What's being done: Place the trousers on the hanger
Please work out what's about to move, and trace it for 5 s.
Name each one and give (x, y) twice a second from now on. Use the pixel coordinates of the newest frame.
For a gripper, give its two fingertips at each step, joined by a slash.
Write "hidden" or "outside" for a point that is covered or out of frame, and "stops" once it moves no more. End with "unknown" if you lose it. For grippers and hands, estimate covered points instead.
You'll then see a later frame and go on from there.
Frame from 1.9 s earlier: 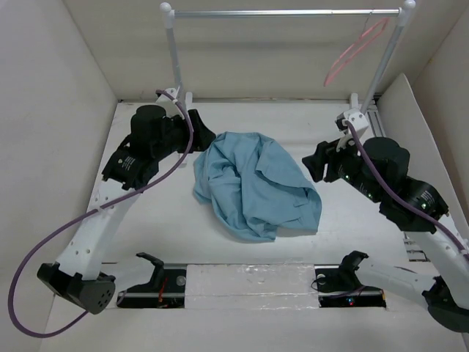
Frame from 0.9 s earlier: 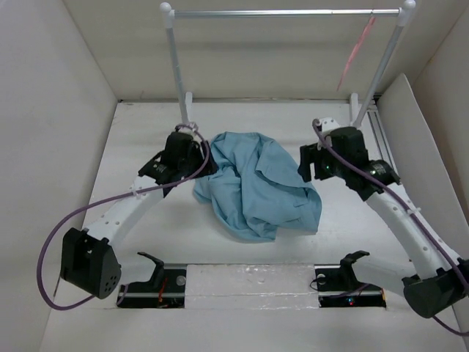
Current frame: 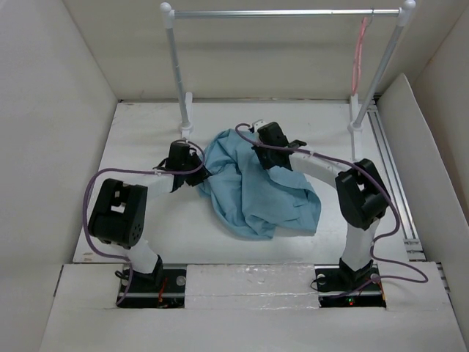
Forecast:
light blue trousers: (257, 185) (260, 180) (264, 172) (269, 174) (269, 174) (269, 174) (270, 160) (262, 172) stops
robot's left gripper: (207, 178)/(211, 175) (180, 146)/(182, 145) (147, 120)/(149, 119) (180, 134)/(204, 131) (184, 197)/(205, 191) (189, 219)/(210, 211) (212, 141)/(215, 139) (226, 173)/(250, 171) (179, 203)/(189, 194) (179, 207)/(187, 197) (186, 209)/(189, 206)
robot's right gripper: (263, 162)/(264, 162) (312, 140)/(313, 140) (363, 132)/(363, 132) (350, 138)/(372, 141) (281, 220)/(296, 211) (302, 217)/(320, 214) (328, 199)/(328, 199) (345, 185)/(345, 185) (325, 181)/(334, 180) (311, 188)/(317, 186) (308, 189)/(318, 186)

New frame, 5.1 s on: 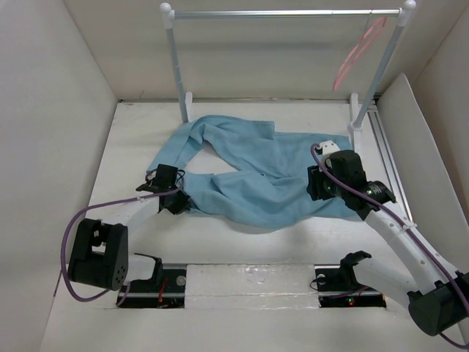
light blue trousers: (260, 172) (257, 170) (255, 173) (249, 178) (243, 179) (240, 179) (240, 179) (243, 179) (250, 181) (258, 183) (258, 183)
robot's left gripper: (187, 208)/(188, 207) (130, 160)/(132, 158) (106, 171)/(110, 169) (166, 146)/(188, 135) (254, 191)/(277, 200) (210, 195)/(229, 193) (184, 198)/(204, 193) (185, 196)/(204, 191) (189, 202)/(207, 197) (174, 184)/(194, 176) (154, 169)/(168, 157)
robot's right gripper: (307, 189)/(318, 186) (302, 193)/(318, 188) (324, 192)/(345, 191) (355, 189)/(376, 199) (359, 208)/(374, 222) (331, 216)/(338, 219) (335, 178)/(354, 186) (338, 179)/(339, 179) (373, 159)/(375, 160) (347, 171)/(355, 173) (254, 216)/(265, 208)

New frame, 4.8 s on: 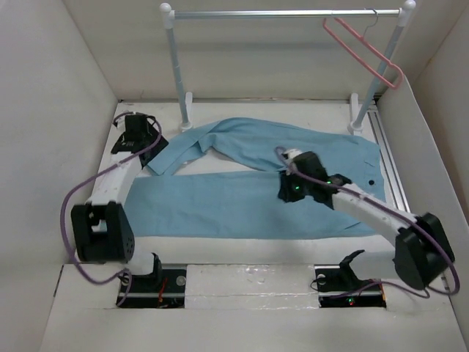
light blue trousers: (258, 183) (258, 183) (258, 183) (255, 184) (251, 191) (249, 194) stops
robot's left gripper: (151, 156)/(164, 145) (152, 172)/(164, 161) (158, 167)/(161, 164) (155, 163)/(156, 161) (127, 156)/(129, 154) (124, 163)/(136, 146) (137, 168)/(143, 155) (131, 162)/(135, 153) (135, 151)/(136, 150) (122, 124)/(126, 104) (129, 169)/(136, 156)
robot's right gripper: (278, 196)/(282, 195) (248, 220)/(258, 211) (252, 215)/(257, 211) (253, 219)/(253, 218) (257, 237)/(257, 237) (257, 242)/(261, 234) (254, 230)/(256, 226) (256, 225)/(259, 221) (255, 223)/(258, 219) (253, 219)/(261, 211) (273, 196)/(277, 194)

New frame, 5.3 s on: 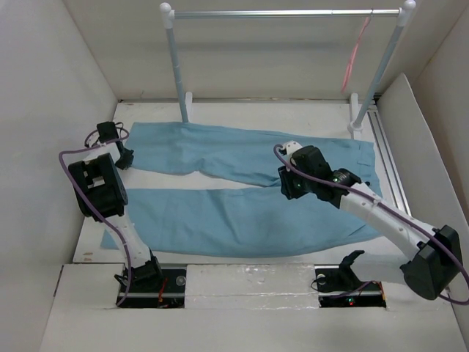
light blue trousers: (247, 192) (246, 193) (246, 193) (245, 189) (245, 184) (245, 184) (246, 184) (248, 184) (252, 184) stops
robot's left gripper: (129, 166)/(129, 164) (119, 181)/(129, 167) (116, 205)/(126, 189) (124, 191)/(125, 190) (110, 176)/(121, 161) (106, 217)/(112, 202) (108, 211)/(109, 209) (122, 186)/(123, 184) (158, 171)/(160, 170) (152, 173)/(154, 172) (140, 171)/(143, 170)
robot's right gripper: (282, 191)/(287, 188) (289, 188)/(303, 183) (280, 201)/(290, 195) (283, 197)/(295, 191) (284, 191)/(296, 184) (287, 202)/(290, 200) (292, 207)/(300, 202) (324, 204)/(339, 208) (370, 216)/(381, 227) (357, 226)/(363, 237) (357, 229)/(357, 229)

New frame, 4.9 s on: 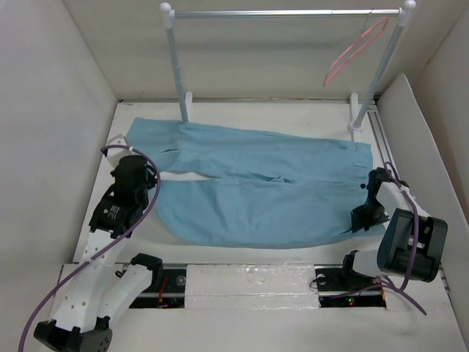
light blue trousers: (255, 184) (255, 178) (249, 169) (251, 154) (249, 153) (248, 153) (246, 153) (242, 179) (240, 186) (240, 186) (245, 186)
robot's left gripper: (144, 171)/(146, 170) (125, 175)/(127, 174) (110, 172)/(111, 170) (119, 127)/(120, 126) (116, 148)/(135, 130) (140, 166)/(156, 149) (139, 161)/(148, 147) (120, 193)/(128, 176) (193, 153)/(195, 152) (229, 177)/(231, 177) (223, 194)/(225, 194)
robot's right gripper: (355, 231)/(355, 231) (371, 202)/(371, 202) (367, 187)/(367, 187) (360, 133)/(360, 133) (341, 150)/(352, 155) (328, 175)/(339, 182) (335, 173)/(335, 173) (338, 205)/(343, 209) (370, 200)/(382, 214) (373, 195)/(380, 209) (383, 177)/(383, 177)

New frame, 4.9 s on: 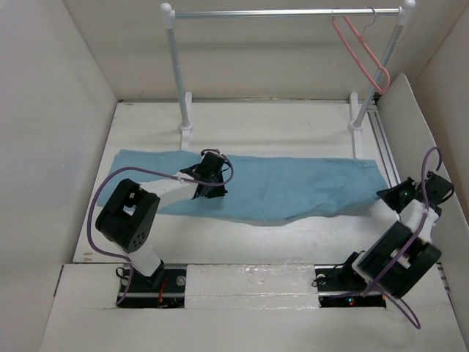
light blue trousers: (242, 186) (264, 187) (282, 196) (261, 193) (238, 196) (237, 197) (228, 195) stops
robot's left gripper: (222, 194)/(224, 194) (252, 201)/(254, 201) (284, 213)/(286, 213) (171, 132)/(172, 131) (144, 129)/(146, 128) (204, 161)/(208, 159) (165, 193)/(167, 190) (182, 165)/(184, 163) (228, 188)/(231, 187) (229, 198)/(232, 197) (215, 191)/(217, 191)
robot's right gripper: (379, 192)/(379, 192) (385, 150)/(385, 150) (348, 125)/(348, 125) (257, 123)/(257, 123) (162, 177)/(173, 171) (255, 181)/(255, 181) (290, 220)/(290, 220) (280, 189)/(280, 189) (287, 223)/(287, 223) (283, 169)/(283, 169) (277, 152)/(282, 151)

